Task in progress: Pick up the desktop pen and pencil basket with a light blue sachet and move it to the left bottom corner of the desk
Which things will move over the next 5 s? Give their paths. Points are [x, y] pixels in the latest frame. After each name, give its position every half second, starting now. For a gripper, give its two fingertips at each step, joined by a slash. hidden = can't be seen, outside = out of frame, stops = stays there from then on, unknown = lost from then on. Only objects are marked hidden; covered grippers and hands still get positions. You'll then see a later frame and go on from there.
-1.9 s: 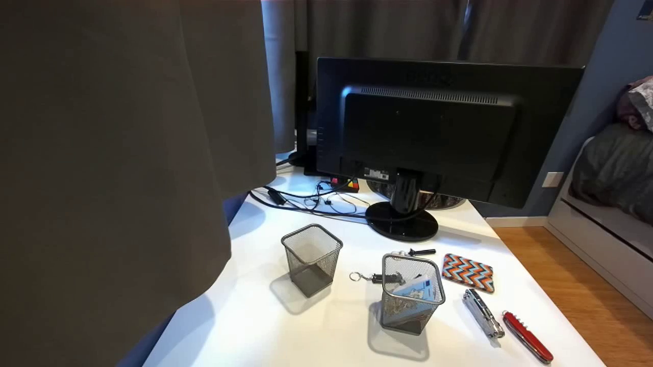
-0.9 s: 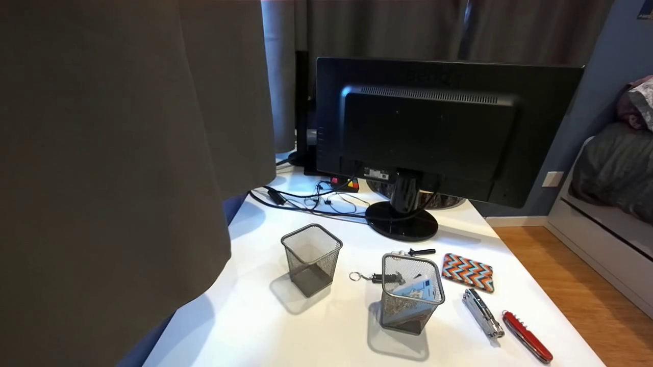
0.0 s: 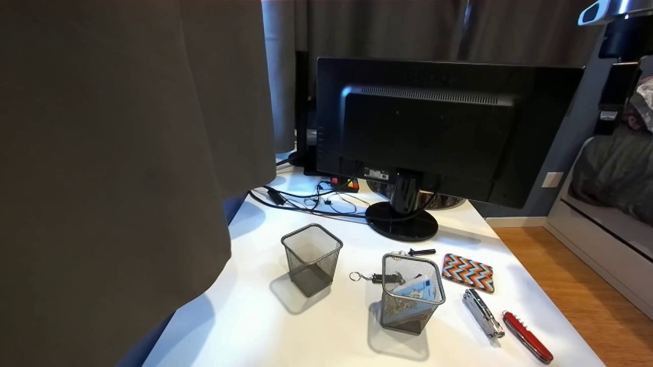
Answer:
mesh pen basket with light blue sachet: [411, 294] [411, 294] [411, 294] [411, 294] [411, 294] [411, 294] [411, 294] [411, 294] [411, 294] [412, 291] [457, 294]
gripper: [610, 128]/[603, 135] [522, 150]/[520, 161] [472, 159]/[477, 170] [457, 173]/[463, 185] [451, 174]/[454, 187] [409, 210]/[401, 241] [429, 211]/[431, 239] [424, 224]/[434, 252] [409, 252]/[413, 268] [405, 262]/[405, 265] [416, 264]/[417, 266]

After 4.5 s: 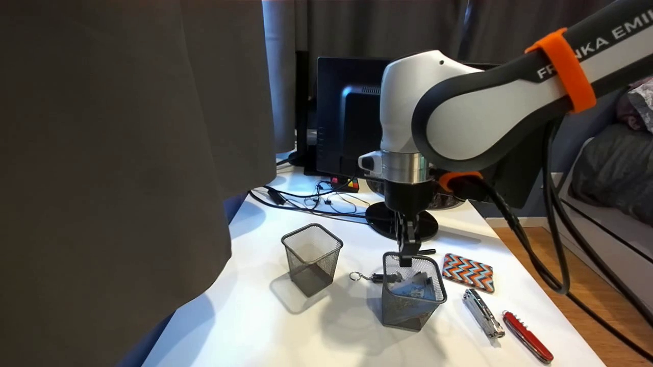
mesh pen basket with light blue sachet: [412, 291] [460, 294] [481, 307] [499, 333] [577, 366] [578, 366] hidden hidden hidden hidden hidden
gripper: [405, 262]/[406, 265] [420, 264]/[422, 266] [454, 263]/[457, 265] [458, 298]/[462, 300] [521, 335]/[527, 338] [538, 338]/[545, 341] outside outside outside outside [625, 365]/[631, 364]

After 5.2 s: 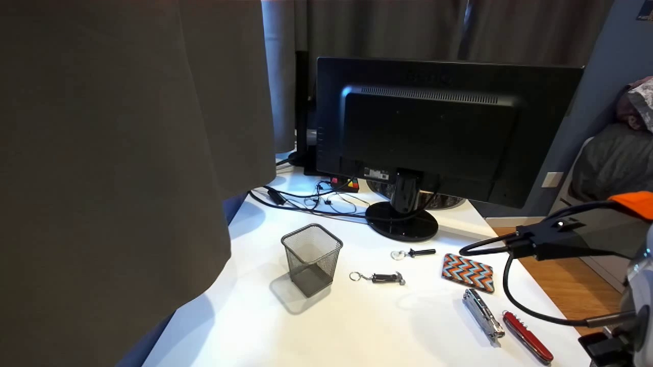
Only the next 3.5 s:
gripper: [624, 366]/[630, 365] outside outside outside outside outside outside outside

